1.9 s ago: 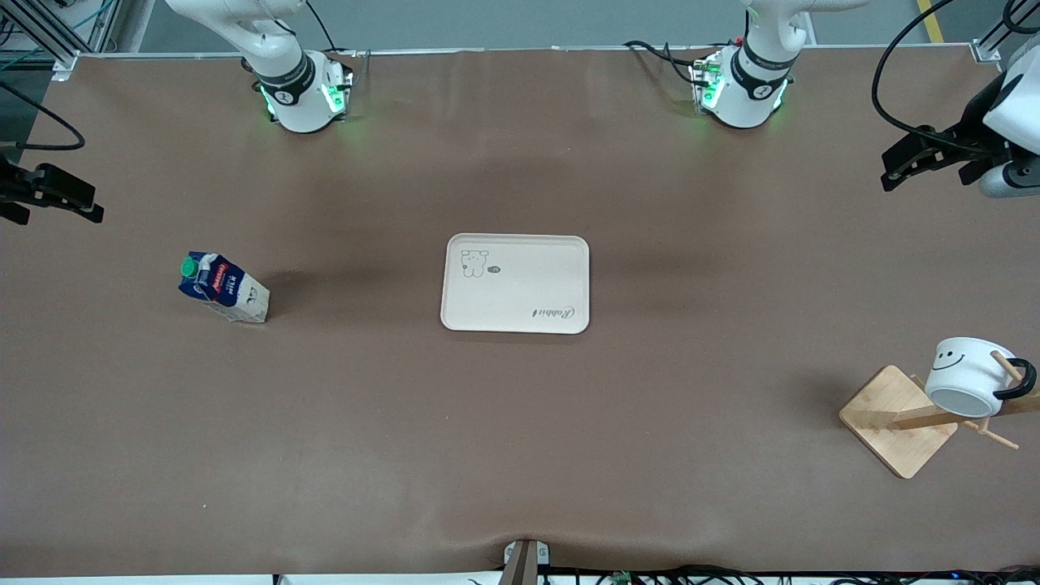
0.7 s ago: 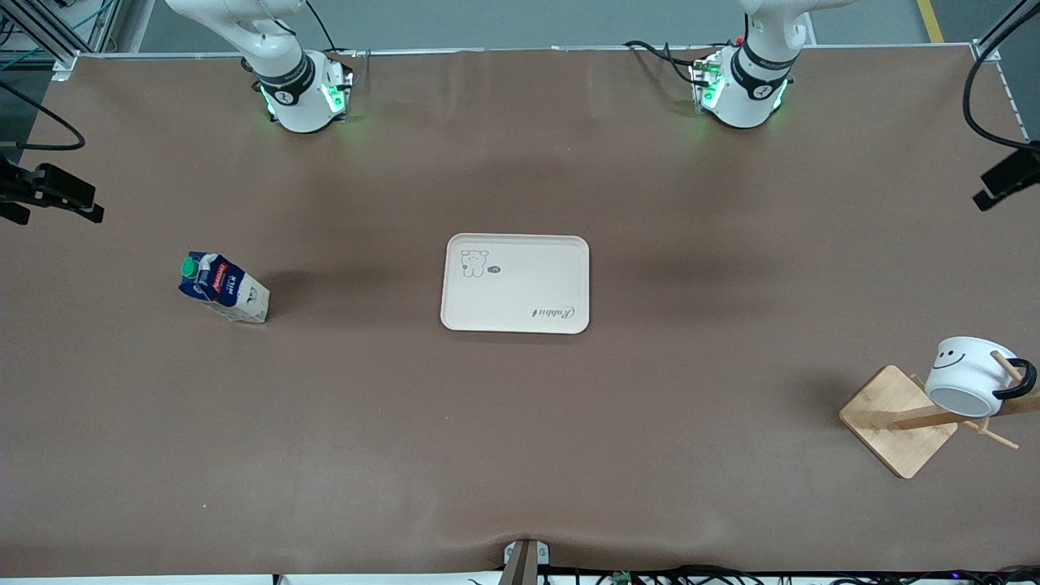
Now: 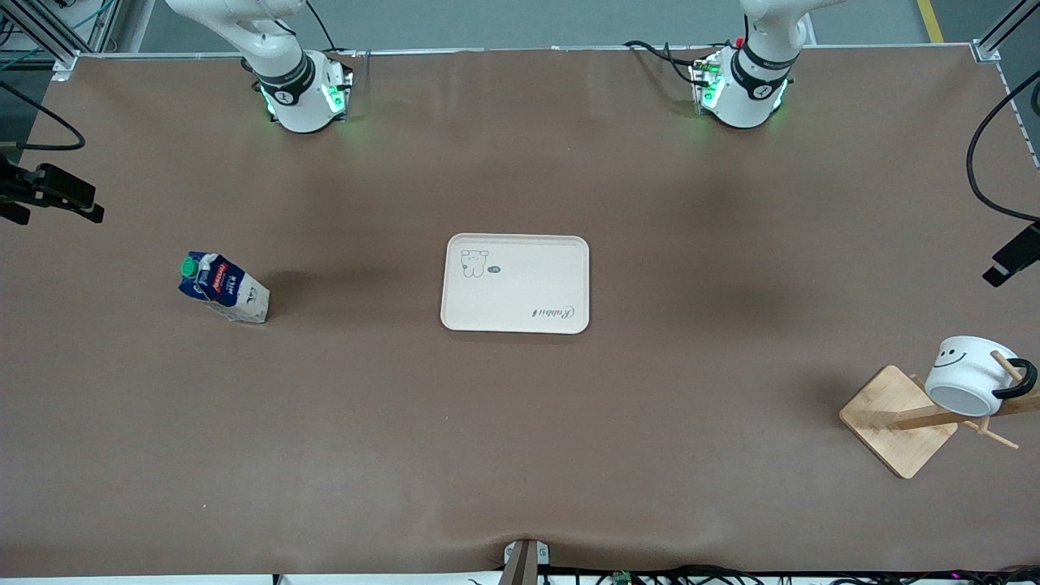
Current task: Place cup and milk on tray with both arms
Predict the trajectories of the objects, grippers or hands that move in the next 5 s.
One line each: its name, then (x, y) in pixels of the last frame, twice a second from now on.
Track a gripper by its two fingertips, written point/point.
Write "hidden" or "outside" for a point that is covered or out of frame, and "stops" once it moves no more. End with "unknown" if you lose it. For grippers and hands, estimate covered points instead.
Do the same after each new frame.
white smiley mug: (972, 377) (972, 377) (972, 377) (972, 377) (972, 378) (971, 379) (971, 380) (973, 377) (970, 371) (944, 352) (903, 341)
robot's left gripper: (992, 280)/(1038, 259) (977, 307)/(1021, 291) (973, 321)/(1017, 316) (967, 336)/(1011, 337) (960, 350)/(1002, 351) (963, 357)/(998, 357) (965, 362)/(982, 363) (964, 360)/(968, 360) (959, 353)/(963, 353) (933, 334)/(936, 334) (901, 328)/(904, 328)
robot's right gripper: (30, 218)/(99, 216) (32, 218)/(100, 216) (32, 218)/(100, 216) (32, 218)/(100, 216) (32, 218)/(100, 216) (32, 218)/(100, 216) (32, 218)/(100, 216) (32, 218)/(100, 216) (32, 219)/(101, 217) (45, 240)/(111, 238) (48, 255)/(107, 255)

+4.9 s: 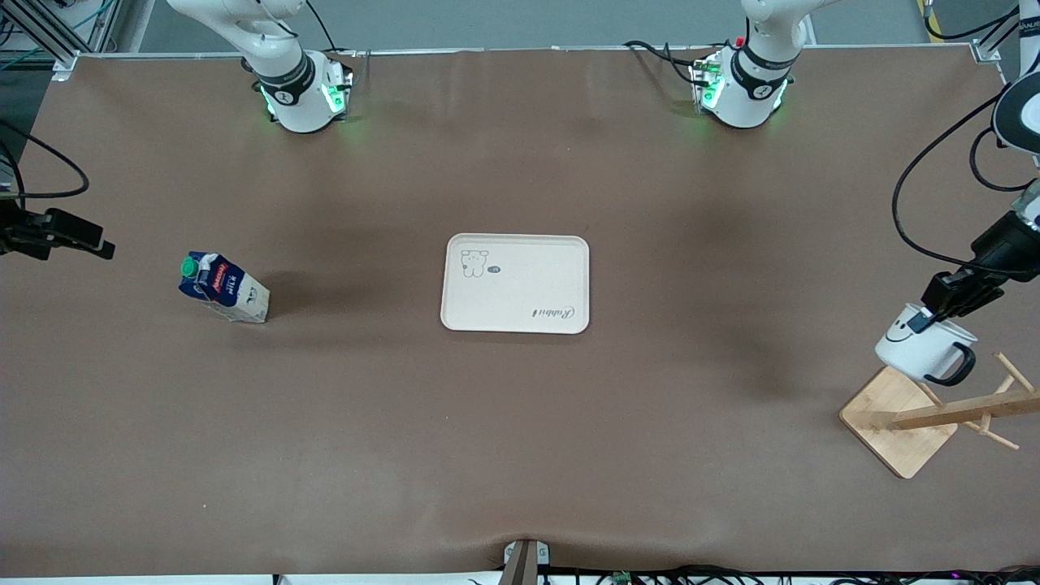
white smiley mug: (923, 345) (830, 329) (736, 314) (644, 299) (600, 277) (564, 260) hidden hidden hidden (565, 253) (565, 253)
blue and white milk carton: (226, 288) (226, 288) (226, 288) (226, 288) (226, 288) (226, 288) (226, 288) (227, 287) (211, 290) (215, 289) (314, 284)
robot's left gripper: (915, 329)/(918, 329) (843, 326)/(846, 326) (729, 315)/(732, 314) (634, 292)/(637, 290) (579, 267)/(582, 264) (543, 265)/(545, 262) (550, 262)/(552, 259) (548, 276)/(557, 260) (547, 299)/(569, 258) (623, 319)/(648, 274) (733, 324)/(766, 281)
robot's right gripper: (50, 254)/(110, 253) (85, 277)/(140, 277) (92, 275)/(145, 275) (125, 265)/(173, 266) (146, 267)/(191, 267) (168, 269)/(213, 269) (167, 270)/(213, 269) (181, 272)/(224, 271) (175, 260)/(202, 259) (170, 261)/(199, 258) (282, 252)/(311, 249)

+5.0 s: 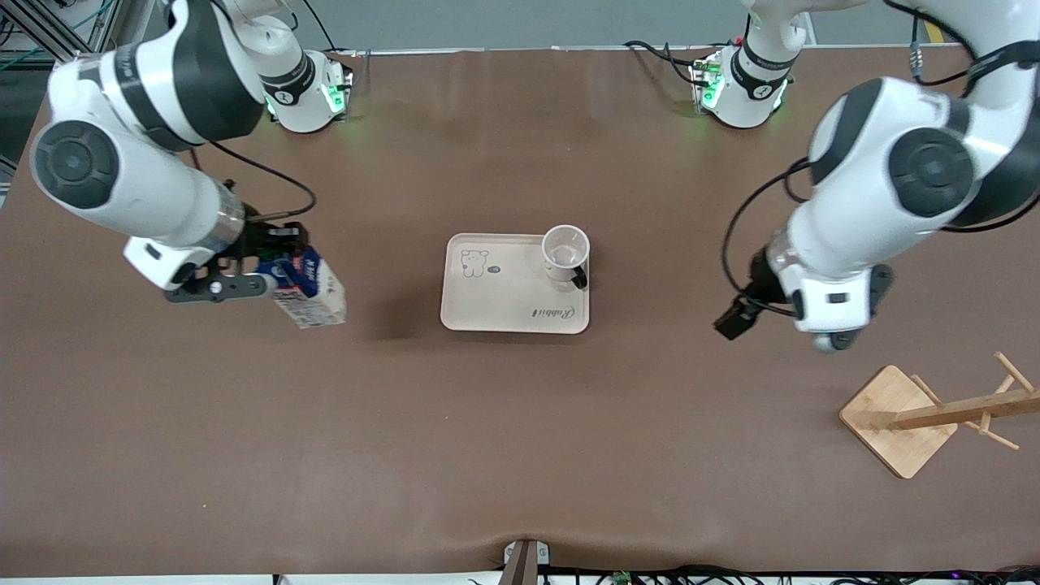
blue and white milk carton: (306, 284) (418, 278) (434, 274) (451, 270) (460, 268) hidden hidden hidden hidden (466, 263) (466, 263)
robot's left gripper: (724, 324)/(756, 281) (808, 291)/(851, 253) (872, 251)/(930, 223) (906, 214)/(979, 201) (897, 209)/(971, 201) (878, 206)/(946, 201) (877, 198)/(946, 193) (876, 195)/(945, 190) (878, 192)/(948, 186) stops
robot's right gripper: (271, 253)/(301, 250) (387, 255)/(413, 253) (426, 249)/(453, 247) (440, 255)/(465, 253) (445, 253)/(470, 251) (452, 250)/(477, 249) (443, 249)/(490, 247) (443, 248)/(490, 246) (418, 261)/(469, 260) (316, 273)/(372, 282) (219, 262)/(278, 277)

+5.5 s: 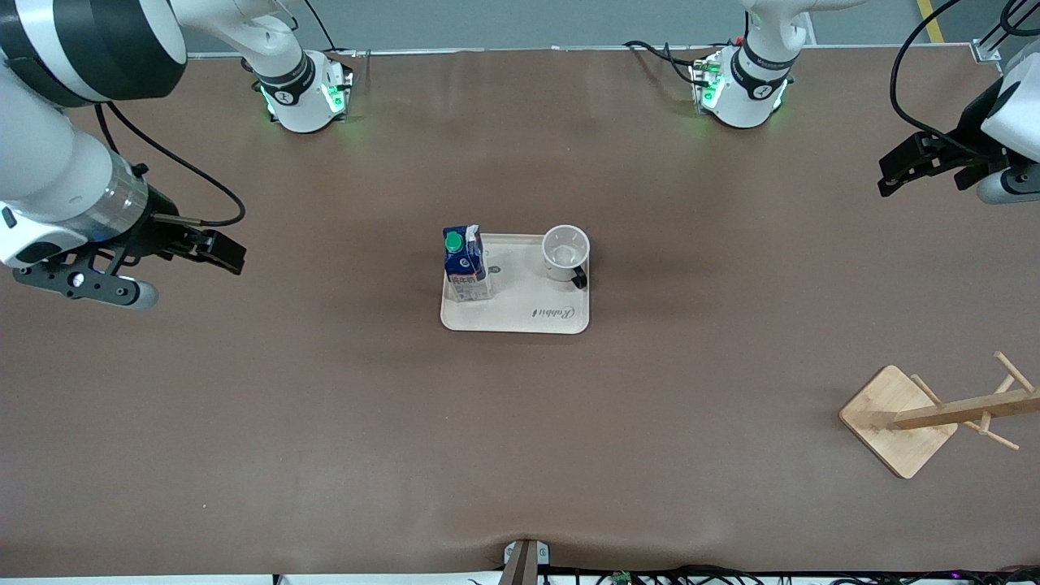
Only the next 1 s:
robot's right gripper: (174, 254)/(237, 267) (130, 244)/(193, 250) (72, 246)/(136, 250)

